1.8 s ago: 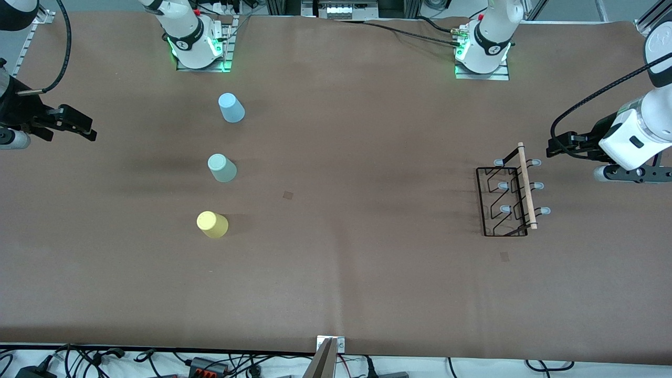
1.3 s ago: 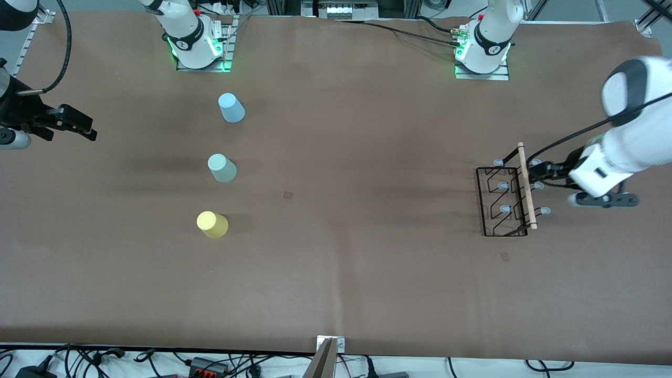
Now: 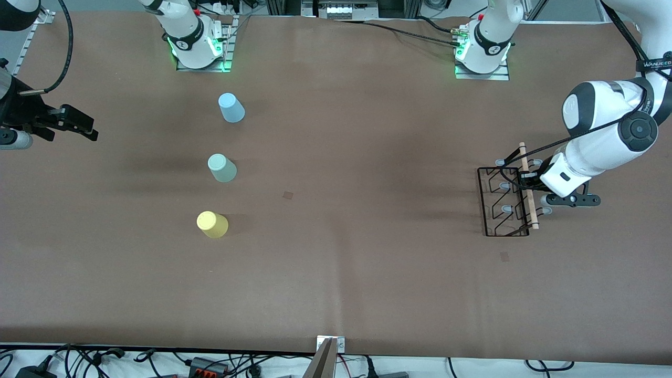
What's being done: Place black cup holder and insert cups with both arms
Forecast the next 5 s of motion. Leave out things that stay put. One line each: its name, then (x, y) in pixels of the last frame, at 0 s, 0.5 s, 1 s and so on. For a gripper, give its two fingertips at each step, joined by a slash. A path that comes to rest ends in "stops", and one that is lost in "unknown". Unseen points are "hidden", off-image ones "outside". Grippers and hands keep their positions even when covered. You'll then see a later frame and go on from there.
black wire cup holder with wooden handle: (510, 195) (471, 188) (418, 178) (360, 168) (339, 166) stops
pale green cup: (222, 168) (222, 168) (222, 168) (222, 168) (222, 168) (222, 168) (222, 168) (222, 168) (221, 167) (259, 152) (306, 133)
robot's left gripper: (523, 187)/(529, 187) (495, 180)/(501, 181) (421, 160)/(427, 161) (350, 146)/(356, 147) (335, 151)/(341, 152) (331, 155)/(338, 156) (380, 184)/(409, 183) (468, 190)/(503, 185) (535, 179)/(574, 178) (540, 176)/(580, 176) (562, 176)/(602, 172)
robot's right gripper: (54, 137)/(95, 137) (55, 139)/(95, 138) (55, 138)/(95, 138) (78, 143)/(117, 141) (146, 164)/(179, 162) (187, 170)/(217, 170) (197, 164)/(225, 167) (203, 164)/(230, 167) (208, 159)/(226, 162) (223, 157)/(243, 158) (290, 121)/(311, 122)

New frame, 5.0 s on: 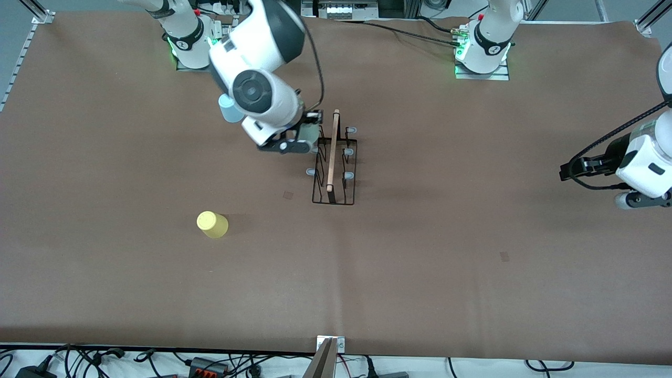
pale green cup: (308, 132) (314, 132) (318, 133) stops
yellow cup: (212, 225) (212, 225) (212, 225) (212, 225) (212, 225) (212, 225) (212, 225) (212, 225) (212, 225) (220, 219) (228, 214)
robot's right gripper: (291, 120)/(313, 121) (299, 118)/(320, 119) (303, 123)/(323, 124) (303, 127)/(324, 129) (290, 138)/(320, 145) (213, 196)/(241, 208) (190, 230)/(218, 237) (190, 226)/(219, 229) (192, 219)/(220, 222) (197, 219)/(218, 221) (202, 215)/(223, 216)

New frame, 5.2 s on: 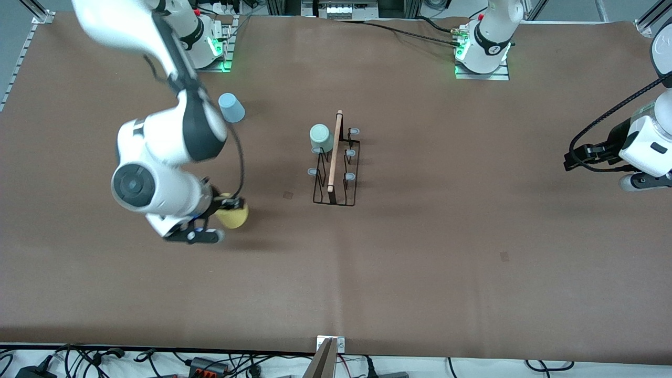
yellow cup: (231, 212) (287, 183) (303, 175) (309, 175) (312, 178) stops
robot's right gripper: (215, 206)/(237, 206) (277, 170)/(299, 174) (291, 163)/(312, 168) (297, 163)/(318, 167) (299, 169)/(319, 173) (299, 171)/(322, 177) (279, 177)/(310, 186) (212, 180)/(246, 188) (105, 185)/(143, 190) (35, 176)/(75, 181) (40, 169)/(80, 172)

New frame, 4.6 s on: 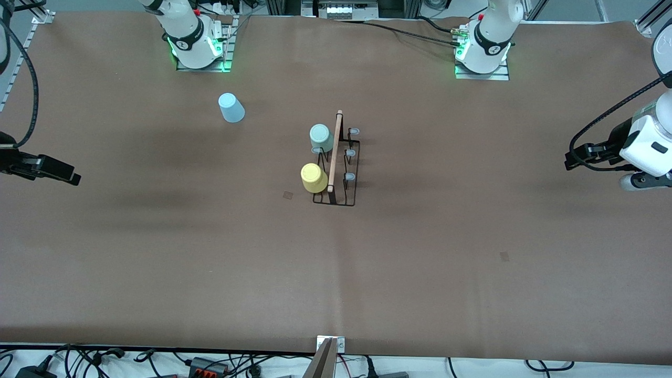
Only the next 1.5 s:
robot's right gripper: (38, 176)/(77, 181) (41, 164)/(81, 167) (52, 137)/(91, 140) (50, 130)/(90, 133)

